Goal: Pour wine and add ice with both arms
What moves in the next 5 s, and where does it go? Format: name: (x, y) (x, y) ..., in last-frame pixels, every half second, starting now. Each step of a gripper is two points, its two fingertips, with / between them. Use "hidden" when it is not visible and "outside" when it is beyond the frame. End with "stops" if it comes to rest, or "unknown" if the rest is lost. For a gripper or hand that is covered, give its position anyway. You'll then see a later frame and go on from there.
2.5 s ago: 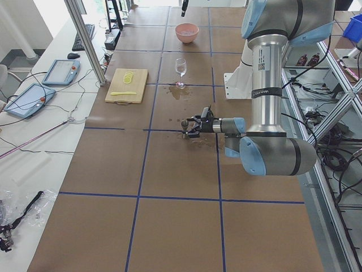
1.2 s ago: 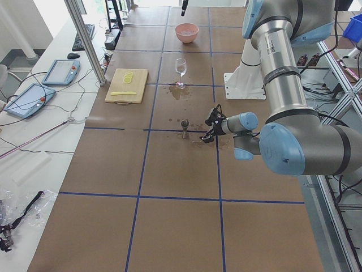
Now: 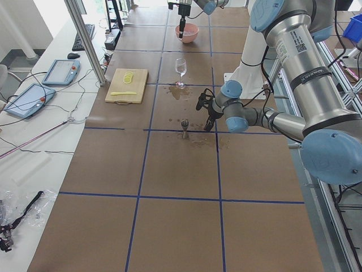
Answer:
robot's left gripper: (205, 130)/(210, 116) (203, 119)/(207, 105) (200, 112)/(205, 98) (196, 111)/(200, 97) (183, 106)/(188, 93) (156, 101)/(164, 90) (137, 108)/(146, 97) (118, 130)/(128, 116) (114, 163)/(125, 147) (129, 186)/(138, 167) (143, 198)/(149, 178)
robot's right gripper: (181, 40)/(181, 40) (183, 52)/(183, 52) (183, 57)/(183, 57) (183, 58)/(183, 58) (183, 57)/(184, 56) (179, 52)/(180, 50) (171, 43)/(171, 39) (162, 36)/(161, 30) (160, 26)/(158, 20) (162, 11)/(160, 6) (168, 6)/(167, 2)

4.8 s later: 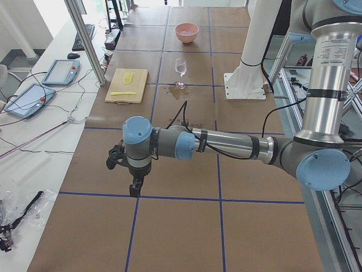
robot's left gripper: (138, 194)/(145, 175) (149, 200)/(154, 180) (151, 196)/(154, 175) stops
robot's right gripper: (167, 7)/(165, 2) (168, 6)/(168, 1) (170, 3)/outside (174, 4)/(174, 0) (178, 4)/(179, 0) stops

